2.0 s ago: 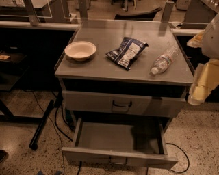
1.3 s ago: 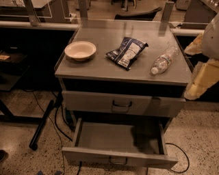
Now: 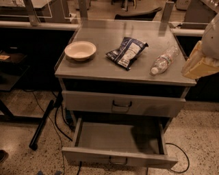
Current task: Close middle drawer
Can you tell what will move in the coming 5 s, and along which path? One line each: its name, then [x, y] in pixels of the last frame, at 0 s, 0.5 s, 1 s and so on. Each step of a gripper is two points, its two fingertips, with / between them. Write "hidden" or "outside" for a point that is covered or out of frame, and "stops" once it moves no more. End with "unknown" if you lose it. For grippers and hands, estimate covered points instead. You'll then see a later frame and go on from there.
robot gripper with yellow fingers: [183, 75]/[182, 71] [180, 89]/[179, 85] [176, 103]/[176, 99] [173, 116]/[173, 112] [170, 127]/[170, 124] [163, 141]/[163, 138] [160, 147]/[160, 144] [156, 162]/[156, 159] [151, 174]/[151, 172] [150, 174]/[150, 172] [149, 174]/[149, 173]

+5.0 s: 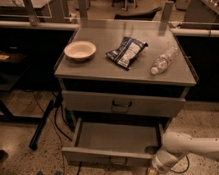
gray drawer with metal handle: [120, 142] [120, 140] [120, 139] [120, 139] [120, 138] [120, 136] stops
robot gripper with yellow fingers: [149, 174]/[149, 173] [147, 174]/[147, 171] [147, 174]/[147, 171] [146, 174]/[148, 169] [144, 174]/[149, 164] [142, 174]/[150, 157] [143, 174]/[150, 158] [146, 172]/[147, 166] [146, 165]/[146, 162] [144, 161]/[144, 159] [143, 162]/[144, 156]

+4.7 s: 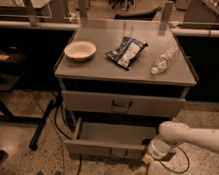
gray drawer with metal handle: [120, 136] [120, 135] [120, 135] [120, 132] [120, 129] [120, 127] stops
robot gripper with yellow fingers: [143, 160]/[144, 158] [143, 163]/[145, 154] [142, 166]/[146, 151] [141, 171]/[147, 146] [140, 172]/[148, 142] [141, 169]/[147, 145] [141, 159]/[144, 149] [141, 150]/[142, 147] [140, 147]/[140, 144] [139, 150]/[141, 141] [138, 153]/[142, 138]

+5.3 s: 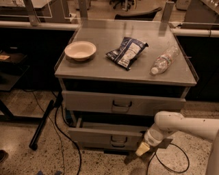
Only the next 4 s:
gray drawer with metal handle: [120, 126] [121, 119] stops
robot gripper with yellow fingers: [138, 154]/[143, 136] [136, 158]/[146, 129] [137, 155]/[144, 134] [139, 149]/[142, 139] [141, 141]/[142, 138] [141, 138]/[141, 136] [141, 138]/[141, 136] [140, 142]/[142, 133] [136, 150]/[145, 126]

